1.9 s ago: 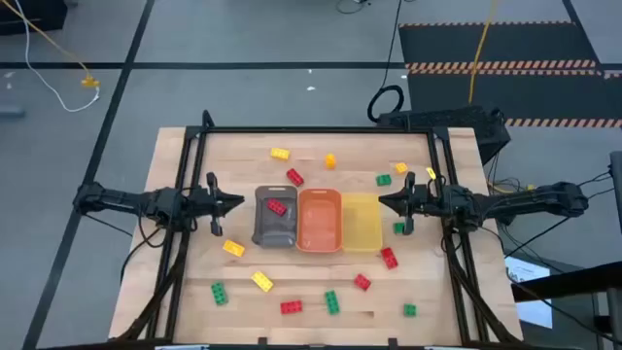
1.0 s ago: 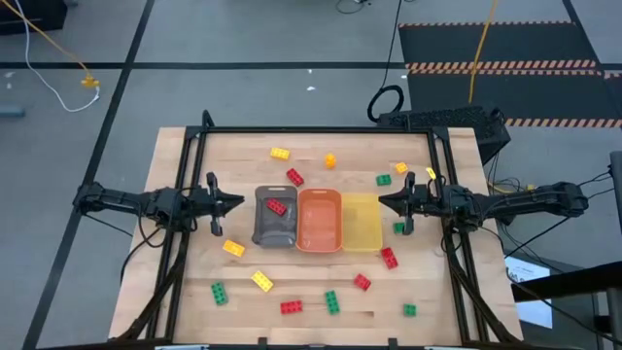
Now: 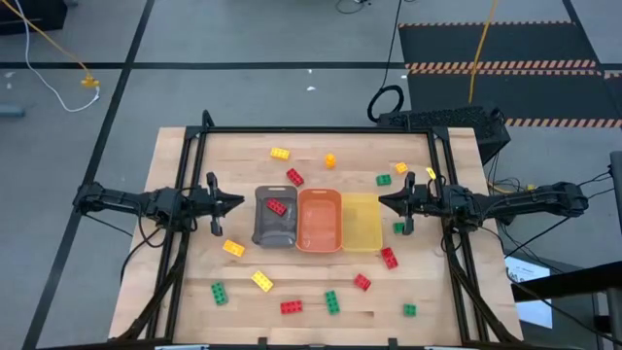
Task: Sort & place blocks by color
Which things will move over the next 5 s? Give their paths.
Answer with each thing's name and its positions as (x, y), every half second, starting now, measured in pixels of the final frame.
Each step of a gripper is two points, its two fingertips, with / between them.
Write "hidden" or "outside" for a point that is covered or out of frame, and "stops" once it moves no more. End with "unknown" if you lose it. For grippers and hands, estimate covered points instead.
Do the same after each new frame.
robot's left gripper: (245, 199)/(245, 201) (245, 199)/(245, 201) (245, 199)/(245, 201) (245, 199)/(245, 201) (245, 199)/(245, 201) (245, 199)/(245, 201) (243, 194)/(243, 196) (238, 178)/(239, 180) (229, 164)/(231, 166) (249, 145)/(251, 148) (250, 123)/(261, 138)
robot's right gripper: (378, 201)/(378, 200) (378, 201)/(378, 200) (378, 201)/(378, 200) (378, 201)/(378, 200) (379, 198)/(379, 197) (379, 197)/(379, 196) (387, 180)/(388, 178) (371, 146)/(380, 134) (362, 145)/(369, 135) (368, 153)/(374, 143) (371, 156)/(376, 145)

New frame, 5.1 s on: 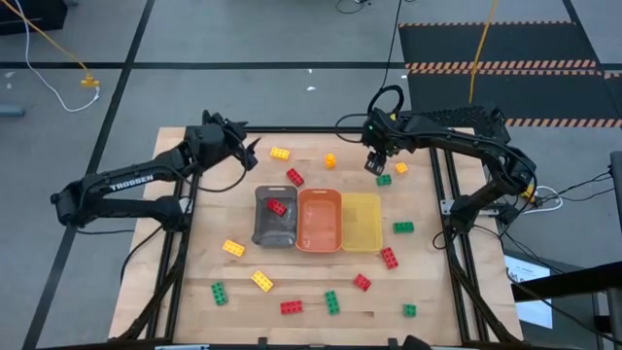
robot's right gripper: (371, 157)/(377, 146) (372, 162)/(377, 151) (381, 176)/(386, 164) (384, 178)/(387, 166) (387, 180)/(388, 167) (385, 183)/(387, 171) (382, 181)/(383, 174) (381, 179)/(382, 176) (381, 179)/(382, 178) (379, 184)/(381, 170) (380, 177)/(384, 163)

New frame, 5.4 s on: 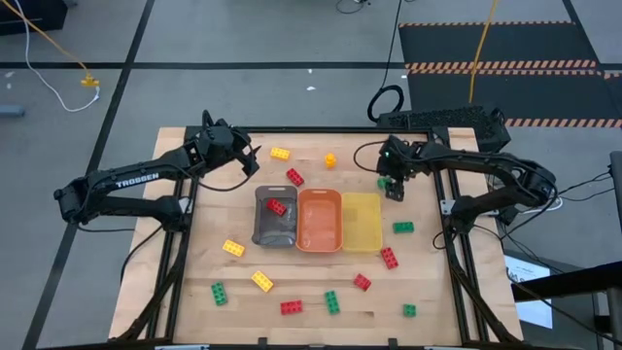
small green block: (384, 182) (384, 182) hidden (348, 171) (338, 184) (349, 198) (355, 207) (354, 210) stops
robot's right gripper: (385, 187)/(388, 172) (385, 188)/(388, 176) (385, 172)/(387, 166) (349, 177)/(350, 169) (338, 184)/(338, 177) (352, 205)/(352, 198) (359, 210)/(360, 201) (357, 209)/(359, 195) (357, 197)/(360, 183) (380, 169)/(389, 158) (396, 170)/(406, 163)

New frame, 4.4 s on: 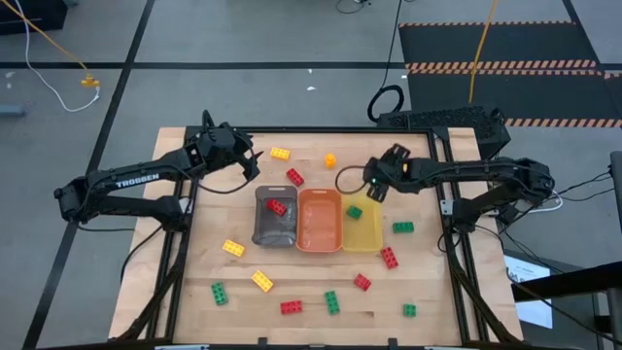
small yellow block: (400, 167) hidden (400, 167) hidden (384, 162) (368, 163) (340, 176) (328, 195) (328, 210) (328, 220) (328, 220)
robot's right gripper: (375, 173)/(383, 161) (394, 169)/(403, 163) (394, 171)/(407, 163) (395, 172)/(405, 165) (392, 170)/(397, 166) (363, 160)/(366, 154) (336, 181)/(338, 173) (327, 206)/(327, 198) (326, 207)/(326, 193) (329, 186)/(333, 171) (336, 171)/(342, 157)

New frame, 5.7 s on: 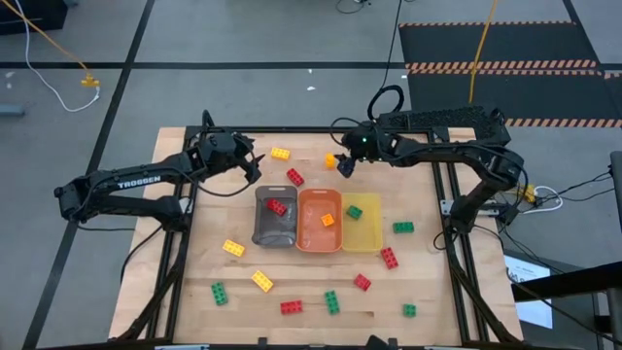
small yellow block: (330, 160) (330, 160) (330, 160) (332, 166) (335, 175) (338, 185) stops
robot's right gripper: (332, 155)/(340, 144) (324, 157)/(332, 145) (326, 161)/(333, 149) (327, 157)/(329, 152) (329, 150)/(329, 149) (338, 162)/(343, 153) (356, 172)/(362, 161) (386, 202)/(390, 189) (397, 227)/(404, 213) (404, 230)/(409, 215) (400, 234)/(405, 219)

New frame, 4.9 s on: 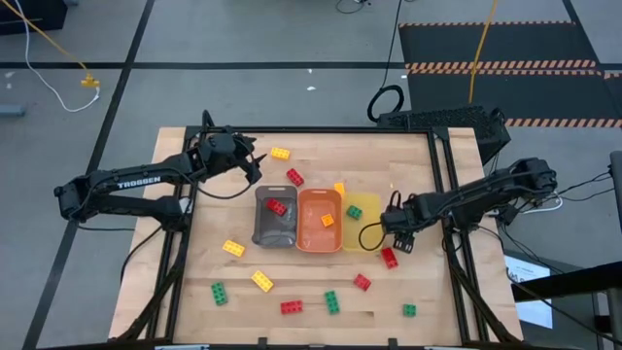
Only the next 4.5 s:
long green block: hidden hidden hidden hidden (360, 213) (363, 226) stops
robot's left gripper: (257, 139)/(267, 154) (258, 139)/(267, 154) (258, 138)/(268, 152) (259, 136)/(269, 150) (259, 142)/(268, 156) (259, 143)/(269, 156) (270, 169)/(277, 182) (260, 135)/(267, 148) (263, 133)/(264, 145) (277, 134)/(279, 150)
robot's right gripper: (402, 233)/(407, 218) (400, 228)/(402, 222) (384, 210)/(387, 202) (365, 211)/(368, 203) (356, 213)/(360, 198) (352, 174)/(361, 162) (332, 188)/(338, 175) (327, 202)/(331, 186) (332, 180)/(338, 165) (343, 141)/(353, 129)

